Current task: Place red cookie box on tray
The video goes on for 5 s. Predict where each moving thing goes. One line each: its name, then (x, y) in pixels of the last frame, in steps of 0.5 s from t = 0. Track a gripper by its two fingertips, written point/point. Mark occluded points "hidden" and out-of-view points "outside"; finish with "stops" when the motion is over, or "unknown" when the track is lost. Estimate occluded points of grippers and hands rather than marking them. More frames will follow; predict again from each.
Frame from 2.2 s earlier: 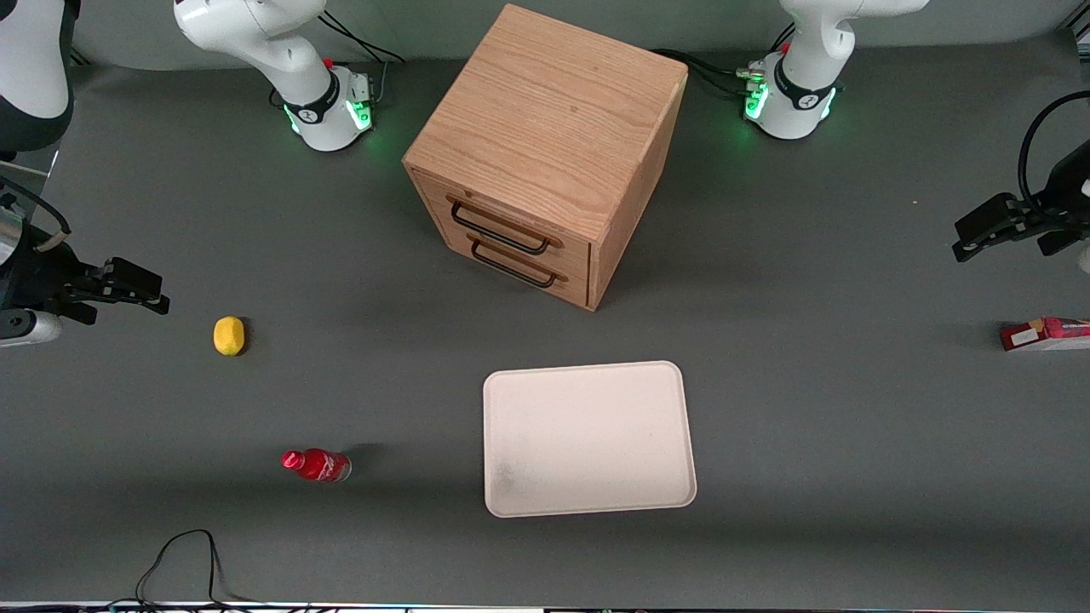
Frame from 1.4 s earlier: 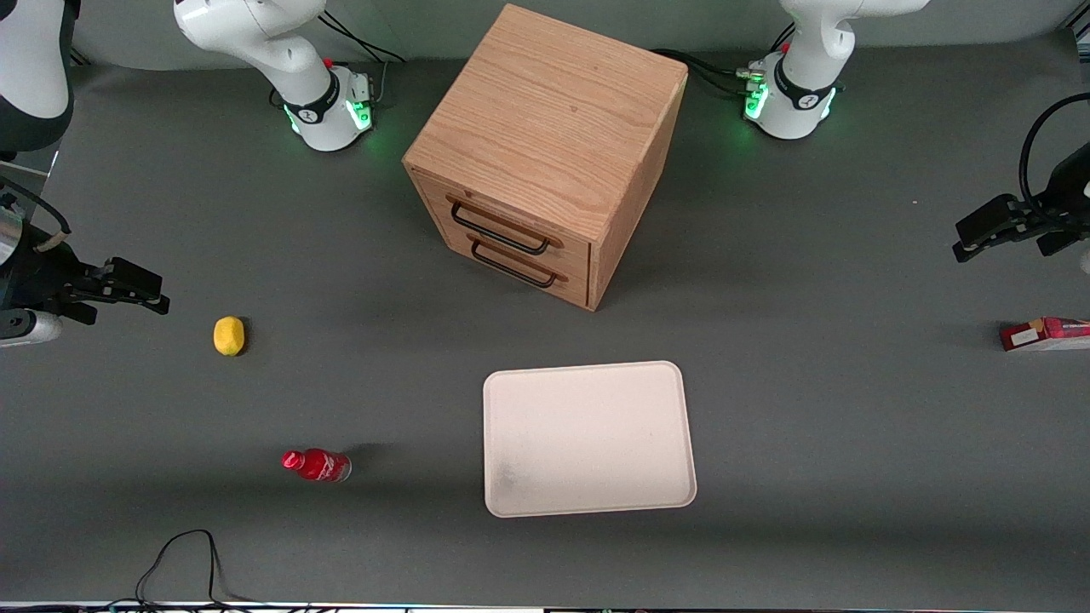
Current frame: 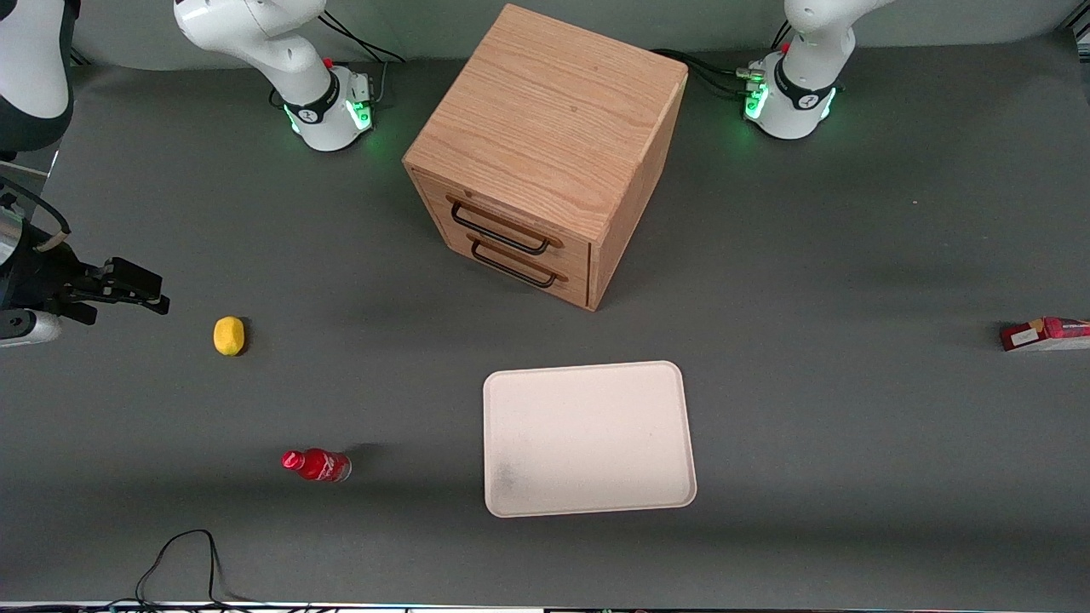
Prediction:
red cookie box: (1059, 334) (1059, 334) (1059, 334) (1059, 334) (1059, 334) (1059, 334) (1059, 334) (1059, 334) (1061, 336) (1065, 341) (1081, 341)

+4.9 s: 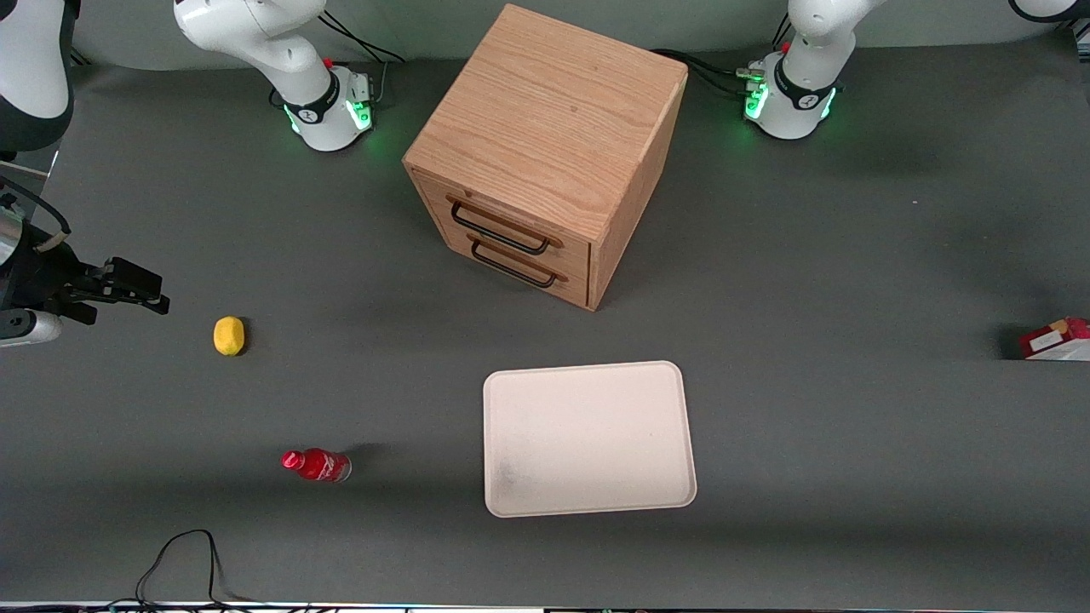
red cookie box: (1081, 341) hidden hidden hidden hidden (857, 330) (742, 324) (734, 327) (712, 364) (696, 381) (679, 405)
gripper: outside outside outside outside (1004, 336)/(1005, 334) (845, 323)/(848, 322) (730, 314)/(732, 314) (732, 314)/(735, 314) (710, 355)/(713, 355) (691, 374)/(693, 374) (673, 402)/(675, 402)

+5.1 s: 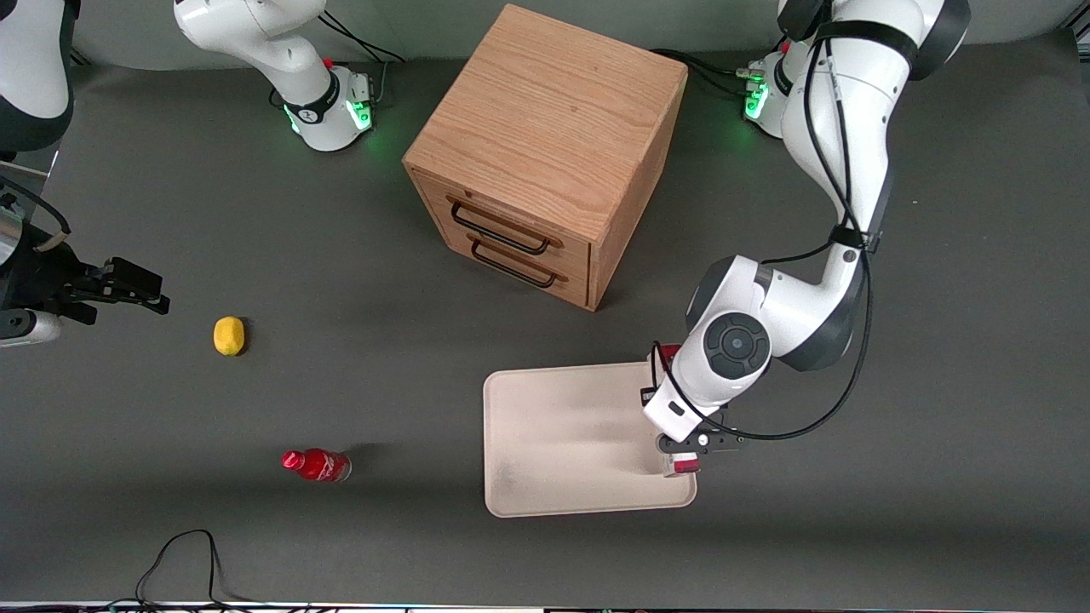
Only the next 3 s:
gripper: (671, 405)/(673, 405) (664, 416)/(666, 416) (651, 421)/(680, 419) (665, 385)/(723, 378) (720, 267)/(792, 259) (847, 237)/(929, 231) (995, 229)/(1084, 225)

